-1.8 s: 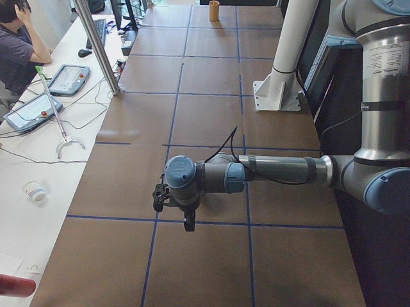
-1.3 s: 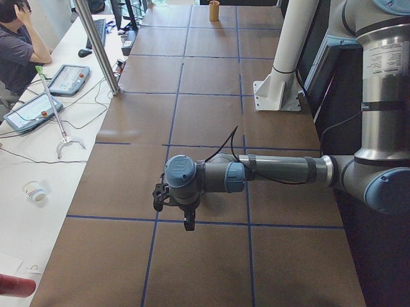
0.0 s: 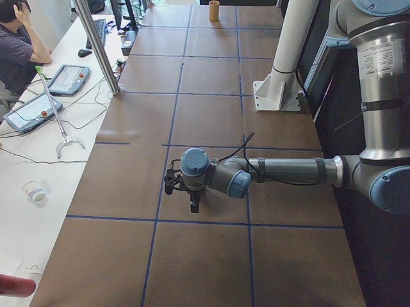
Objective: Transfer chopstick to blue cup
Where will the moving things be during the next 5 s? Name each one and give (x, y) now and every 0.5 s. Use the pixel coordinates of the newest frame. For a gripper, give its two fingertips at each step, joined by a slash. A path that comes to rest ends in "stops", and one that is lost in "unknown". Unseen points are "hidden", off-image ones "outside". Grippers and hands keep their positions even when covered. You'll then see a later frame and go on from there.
blue cup: hidden hidden (199, 186) (197, 177) (196, 165) (194, 153) (196, 130) (199, 103) (202, 81) (203, 84) (203, 86)
robot's left gripper: (196, 207)/(197, 186) (199, 203)/(200, 183) (197, 203)/(198, 184) (199, 201)/(201, 183) (201, 192)/(202, 189) (196, 169)/(196, 168) (189, 114)/(188, 114) (203, 82)/(203, 82) (206, 84)/(205, 84) (207, 87)/(207, 86) (206, 89)/(206, 88)

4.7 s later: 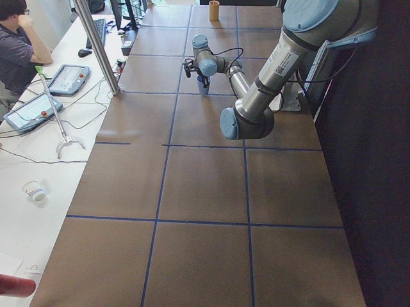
robot's left gripper: (206, 88)/(206, 87) (206, 90)/(206, 89) (207, 90)/(205, 82) (206, 81)/(203, 70) (204, 85)/(201, 72) (203, 85)/(200, 73) (203, 85)/(200, 73) (203, 86)/(200, 73) (203, 84)/(201, 72) (204, 81)/(202, 68) (204, 80)/(202, 67)
robot's right gripper: (206, 1)/outside (206, 1)/outside (207, 1)/outside outside outside outside outside outside (211, 4)/outside (213, 5)/(216, 0) (217, 5)/(219, 0)

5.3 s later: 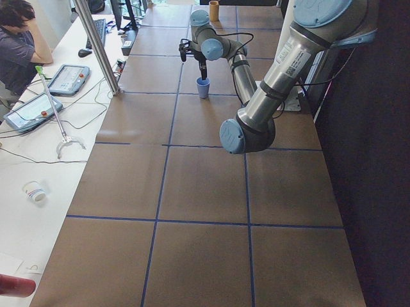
robot's left gripper: (204, 80)/(202, 67) (204, 79)/(202, 66) (205, 79)/(203, 66) (205, 78)/(203, 65) (205, 77)/(203, 64) (206, 76)/(204, 62) (207, 73)/(205, 60) (207, 73)/(205, 60) (202, 79)/(200, 64) (181, 96)/(183, 82) (161, 119)/(167, 104)
robot's right gripper: (220, 4)/outside (222, 2)/outside (221, 1)/outside (221, 1)/outside (222, 1)/outside outside outside outside outside outside (198, 11)/(199, 10)

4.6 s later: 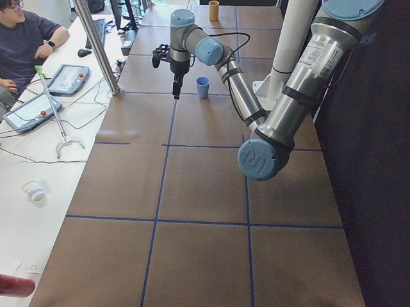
pink chopstick: hidden hidden hidden (205, 62) (205, 69) (207, 78) (208, 83) stops
robot's left gripper: (177, 99)/(180, 85) (156, 125)/(163, 109) (141, 146)/(151, 128) (140, 148)/(150, 130) (140, 150)/(150, 132) (140, 151)/(150, 133) (141, 157)/(150, 138) (156, 189)/(163, 167) (177, 214)/(181, 190) (179, 216)/(183, 192) (180, 216)/(183, 192)
robot's right gripper: outside (200, 15)/(200, 14) (208, 38)/(209, 37) (210, 58)/(210, 57) (210, 61)/(210, 60) (208, 63)/(212, 57) (203, 53)/(208, 45) (197, 38)/(198, 30) (195, 26)/(196, 18) (199, 8)/(199, 2) (201, 0)/outside

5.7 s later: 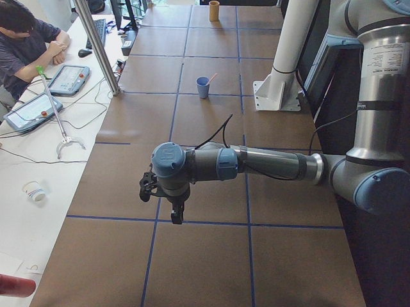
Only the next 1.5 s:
robot's left gripper: (181, 219)/(184, 194) (183, 223)/(185, 199) (184, 226)/(186, 201) (184, 232)/(186, 207)
robot's right gripper: (204, 5)/(205, 1) outside outside outside

